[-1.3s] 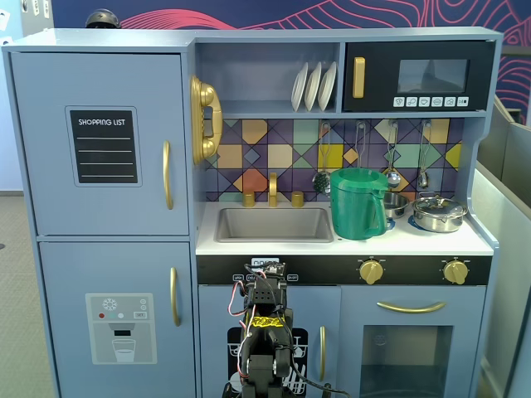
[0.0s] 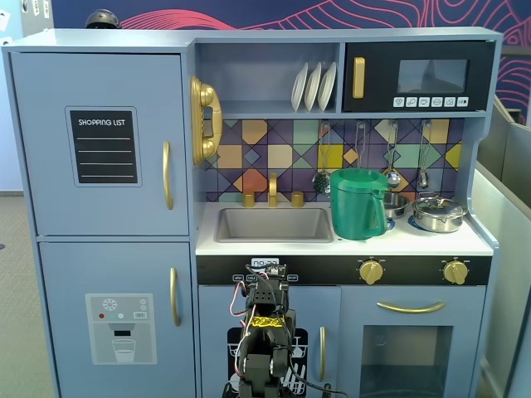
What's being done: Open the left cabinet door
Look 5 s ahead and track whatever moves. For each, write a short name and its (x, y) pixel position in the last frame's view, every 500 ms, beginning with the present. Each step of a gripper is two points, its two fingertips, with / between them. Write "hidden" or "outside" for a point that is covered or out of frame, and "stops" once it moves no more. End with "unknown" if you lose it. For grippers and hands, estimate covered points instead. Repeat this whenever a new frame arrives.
blue cabinet door with shopping list and gold handle: (104, 144) (104, 144) (104, 144) (104, 144) (104, 144) (104, 144) (104, 144) (104, 145) (104, 145) (99, 150) (95, 154)
gripper: (282, 353)/(278, 352) (277, 294)/(273, 294) (246, 226)/(239, 228) (214, 205)/(204, 210) (186, 193)/(177, 199) (176, 184)/(167, 190) (178, 179)/(168, 184) (177, 186)/(168, 190) (162, 189)/(154, 192) (134, 199)/(127, 206) (135, 203)/(127, 211)

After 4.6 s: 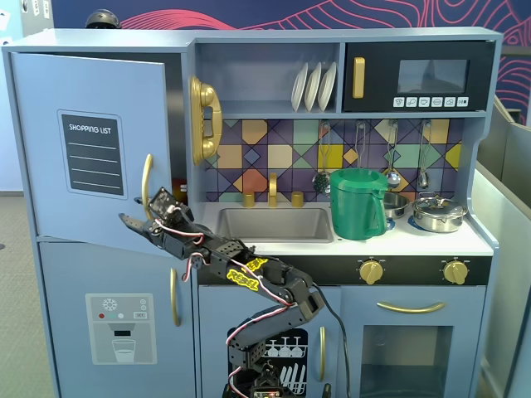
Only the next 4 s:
blue cabinet door with shopping list and gold handle: (98, 152) (94, 154) (94, 154) (94, 154) (88, 158) (78, 161) (71, 163) stops
gripper: (130, 203)/(123, 211) (141, 200)/(133, 209) (186, 186)/(176, 192) (201, 199)/(192, 203) (150, 193)/(142, 200) (131, 199)/(124, 206) (127, 196)/(120, 204) (250, 227)/(241, 229) (280, 327)/(271, 325)

